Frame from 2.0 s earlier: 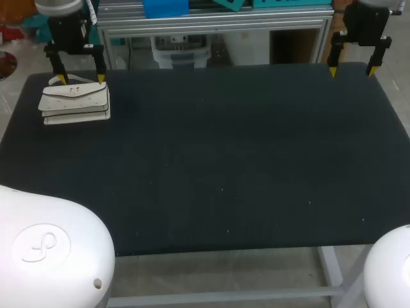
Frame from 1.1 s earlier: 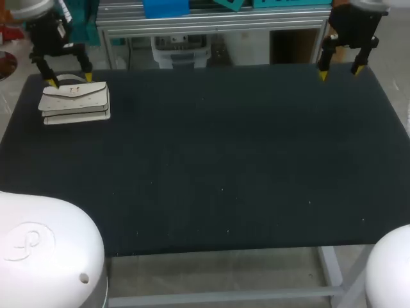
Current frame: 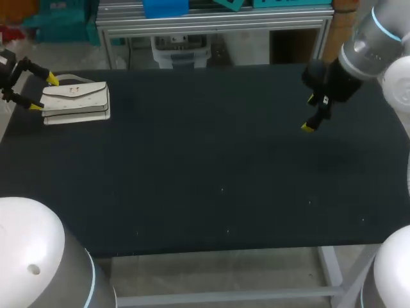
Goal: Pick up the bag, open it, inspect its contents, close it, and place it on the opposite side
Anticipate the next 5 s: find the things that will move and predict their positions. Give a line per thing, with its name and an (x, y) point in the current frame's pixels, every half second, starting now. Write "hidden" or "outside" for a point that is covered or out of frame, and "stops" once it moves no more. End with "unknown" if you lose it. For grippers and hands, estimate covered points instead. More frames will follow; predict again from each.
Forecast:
white handbag: (76, 102) (76, 102) (76, 102) (77, 102) (96, 109) (122, 117) (122, 117) (152, 127) (182, 138) (202, 142) (208, 142)
robot's left gripper: (46, 94) (46, 95) (35, 101) (43, 104) (59, 110) (89, 118) (91, 119) (119, 128) (151, 138) (169, 147) (179, 147)
robot's right gripper: (310, 113) (305, 117) (287, 128) (281, 134) (277, 136) (275, 138) (271, 140) stops

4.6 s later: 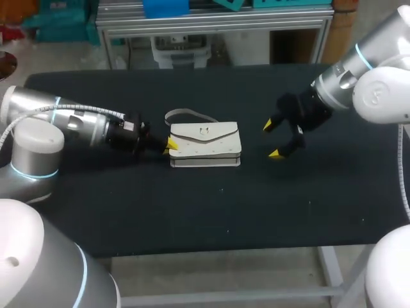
robot's left gripper: (172, 147) (179, 148) (159, 136) (153, 121) (159, 120) (165, 118) (167, 113) (171, 123) (172, 127) (173, 129) (177, 130)
robot's right gripper: (272, 140) (272, 140) (268, 132) (260, 137) (256, 138) (247, 140) (244, 141) (241, 145) (237, 143) (236, 141) (233, 145)

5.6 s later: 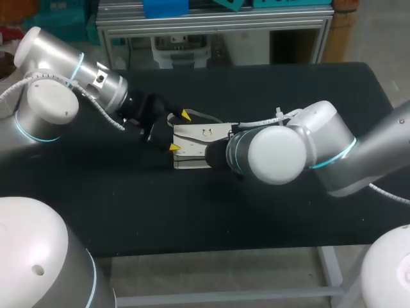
white handbag: (208, 144) (208, 144) (208, 144) (207, 142) (207, 143) (206, 144) (206, 144) (206, 143) (205, 140) (203, 135) (203, 131)
robot's left gripper: (181, 132) (186, 136) (193, 138) (196, 132) (187, 114) (188, 120) (190, 122) (196, 118) (196, 115) (196, 106) (197, 97)
robot's right gripper: (230, 150) (230, 150) (230, 150) (230, 150) (230, 150) (230, 150) (230, 150) (230, 150) (230, 150) (226, 145) (230, 124)

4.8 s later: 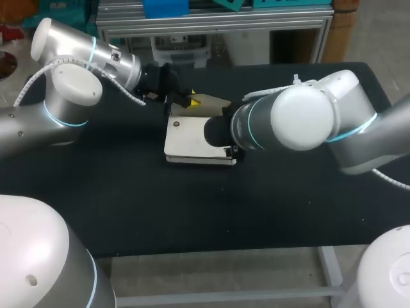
white handbag: (202, 132) (206, 129) (209, 125) (212, 127) (211, 124) (209, 124) (211, 126) (209, 124) (208, 128) stops
robot's left gripper: (196, 100) (197, 95) (198, 90) (198, 89) (198, 87) (198, 88) (199, 89) (199, 88) (199, 90) stops
robot's right gripper: (226, 131) (232, 117) (232, 108) (227, 100) (223, 110) (227, 120) (227, 107) (225, 117) (225, 121) (223, 123) (223, 124)

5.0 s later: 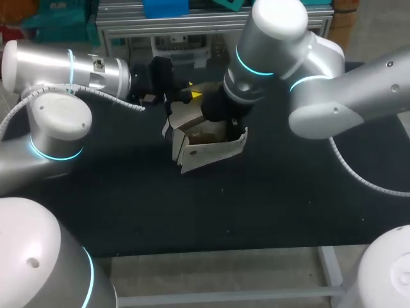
white handbag: (208, 130) (208, 130) (208, 130) (211, 132) (214, 134) (212, 139) (212, 137) (213, 138) stops
robot's left gripper: (196, 92) (196, 92) (196, 92) (196, 91) (202, 95) (201, 103) (201, 106) (201, 109) (201, 113) stops
robot's right gripper: (223, 124) (223, 124) (223, 123) (222, 116) (225, 109) (229, 119) (234, 139) (232, 146) (234, 159) (236, 162) (238, 161)

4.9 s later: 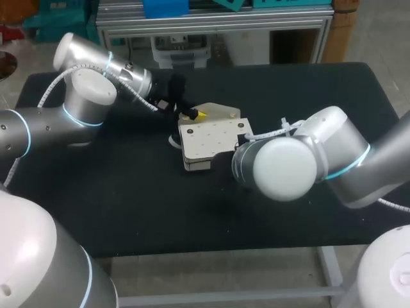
white handbag: (216, 138) (216, 140) (215, 143) (215, 143) (215, 144) (215, 148) (215, 152) (215, 156) (215, 154) (215, 157) (215, 158)
robot's left gripper: (202, 114) (202, 115) (203, 117) (204, 118) (204, 118) (205, 123) (207, 129) (209, 140) (207, 133) (208, 138) (207, 149)

